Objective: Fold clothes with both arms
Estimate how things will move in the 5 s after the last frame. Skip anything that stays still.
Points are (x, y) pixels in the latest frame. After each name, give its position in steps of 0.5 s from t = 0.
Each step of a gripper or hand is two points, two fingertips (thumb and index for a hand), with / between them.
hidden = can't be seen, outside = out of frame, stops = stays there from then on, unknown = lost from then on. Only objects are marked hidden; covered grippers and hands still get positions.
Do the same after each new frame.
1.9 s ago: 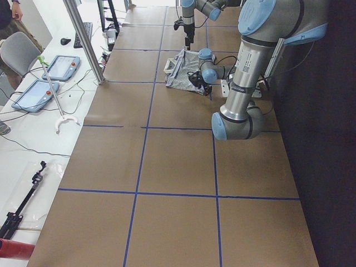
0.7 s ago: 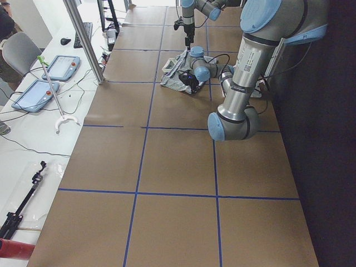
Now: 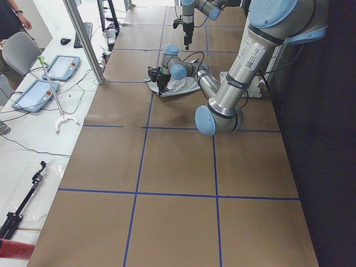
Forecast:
striped shirt: (174, 81) (169, 83) (165, 84) (164, 85) stops
human hand on the left: outside outside (7, 46)/(6, 51) (11, 48)/(12, 53) (15, 49)/(18, 55) (19, 50)/(21, 55) (23, 49)/(24, 54) (26, 48)/(27, 54) (27, 48)/(28, 54) stops
human hand on the right: (26, 26)/(29, 29) (24, 33)/(29, 38) (24, 38)/(28, 44) (24, 37)/(28, 42) (25, 36)/(29, 41) (29, 35)/(32, 39) (33, 35)/(37, 38) (38, 34)/(42, 37) (39, 34)/(43, 37) (39, 34)/(43, 38) (41, 37)/(45, 40)
robot's left gripper: (162, 95)/(162, 95) (140, 89)/(140, 89) (130, 89)/(130, 89) (125, 95)/(126, 89) (127, 97)/(129, 86) (147, 87)/(148, 76) (161, 84)/(162, 73) stops
robot's right gripper: (188, 50)/(191, 45) (185, 51)/(187, 46) (182, 54)/(184, 49) (180, 55)/(182, 50) (176, 60)/(178, 54) (176, 70)/(177, 63) (183, 76)/(184, 68) (187, 77)/(187, 69) (188, 77)/(188, 68) (185, 73)/(185, 64) (183, 65)/(181, 56)

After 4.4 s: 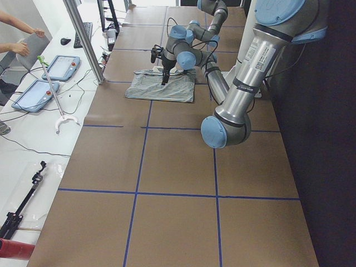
human hand on the left: (27, 48)/(28, 54) (29, 48)/(31, 54) (31, 49)/(33, 54) (33, 49)/(35, 54) (34, 48)/(36, 53) (35, 47)/(37, 52) (35, 47)/(37, 52) (33, 47)/(35, 52) (30, 48)/(32, 54) (28, 48)/(30, 55) (27, 48)/(28, 55)
human hand on the right: (39, 34)/(43, 37) (41, 36)/(45, 40) (43, 39)/(47, 43) (45, 41)/(49, 45) (45, 40)/(49, 43) (45, 38)/(49, 42) (45, 37)/(49, 40) (43, 36)/(47, 39) (38, 36)/(42, 40) (33, 37)/(37, 41) (31, 37)/(35, 41)
robot's right gripper: (186, 74)/(186, 65) (183, 65)/(182, 56) (176, 69)/(174, 60) (171, 75)/(169, 66) (170, 74)/(168, 66) (168, 72)/(167, 63) (167, 64)/(165, 56) (164, 69)/(162, 60) (167, 75)/(165, 66) (168, 75)/(166, 66) (163, 65)/(161, 56)

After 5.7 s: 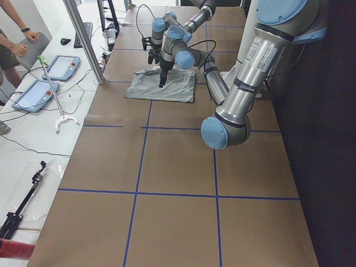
human hand on the right: (31, 38)/(35, 41) (29, 38)/(33, 41) (14, 35)/(18, 39) (6, 34)/(9, 38) outside outside outside outside outside outside outside
robot's left gripper: (161, 87)/(162, 77) (160, 94)/(162, 84) (160, 95)/(161, 84) (160, 95)/(162, 85) (160, 94)/(162, 84) (161, 94)/(162, 83) (162, 93)/(162, 83) (162, 92)/(162, 82) (166, 92)/(166, 81) (190, 95)/(186, 85) (189, 101)/(184, 92)
robot's right gripper: (157, 64)/(155, 55) (154, 72)/(152, 63) (154, 76)/(153, 66) (152, 69)/(150, 59) (150, 57)/(147, 49) (151, 58)/(149, 50) (145, 66)/(143, 58) (145, 67)/(144, 58) (145, 64)/(144, 57) (158, 55)/(159, 48) (165, 53)/(167, 47)

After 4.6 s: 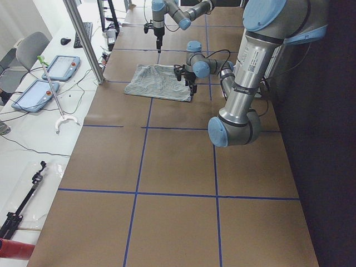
robot's left gripper: (192, 96)/(187, 87) (189, 101)/(183, 93) (191, 102)/(185, 94) (191, 103)/(186, 95) (190, 102)/(187, 97) (189, 97)/(189, 97) (190, 94)/(189, 93) stops
robot's right gripper: (161, 54)/(162, 47) (165, 53)/(167, 47) (166, 53)/(167, 47) (166, 53)/(167, 47) (166, 53)/(167, 47) (166, 54)/(168, 48) (176, 60)/(178, 54) (187, 70)/(193, 64) (189, 74)/(197, 70) (188, 77)/(196, 72) (187, 78)/(196, 74)

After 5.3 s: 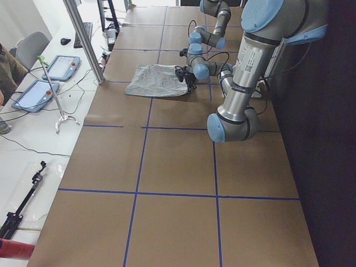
striped shirt: (160, 81) (160, 81) (160, 81) (162, 81) (165, 81) (169, 82) (175, 84) (173, 85) (172, 85) (169, 85) (165, 85)
human hand on the right: outside outside (22, 23)/(25, 27) (18, 17)/(21, 21) (12, 9)/(15, 12) (9, 4)/(12, 7) outside outside outside outside outside
robot's left gripper: (189, 92)/(189, 92) (189, 91)/(189, 91) (189, 91)/(189, 91) (189, 91)/(189, 91) (191, 88)/(191, 88) (206, 83)/(205, 83) (207, 86)/(207, 85) (201, 88)/(200, 88) (195, 88)/(195, 88) (185, 88)/(184, 87) (158, 93)/(158, 92)
robot's right gripper: (186, 79)/(195, 74) (185, 80)/(194, 76) (186, 79)/(191, 77) (188, 78)/(188, 77) (190, 73)/(190, 73) (196, 70)/(196, 70) (200, 72)/(201, 72) (195, 72)/(195, 72) (190, 74)/(190, 73) (180, 72)/(181, 72) (156, 75)/(157, 74)

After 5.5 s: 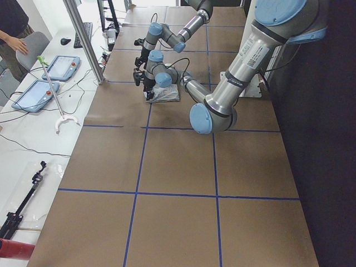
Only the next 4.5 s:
human hand on the left: (25, 44)/(28, 51) (25, 44)/(28, 51) (25, 44)/(28, 50) (25, 43)/(28, 50) (25, 43)/(28, 50) (21, 45)/(24, 51) (11, 49)/(14, 55) outside outside (4, 63)/(6, 68)
robot's left gripper: (148, 100)/(146, 93) (143, 98)/(140, 87) (129, 106)/(131, 94) (115, 131)/(123, 118) (120, 164)/(132, 149) (130, 180)/(141, 163) (140, 195)/(149, 177) (145, 197)/(153, 179) (148, 195)/(153, 176) (148, 195)/(152, 176)
robot's right gripper: (139, 71)/(145, 70) (138, 69)/(146, 65) (140, 49)/(144, 43) (154, 22)/(155, 17) (170, 9)/(169, 5) (176, 6)/(176, 2) (178, 4)/(177, 0) stops

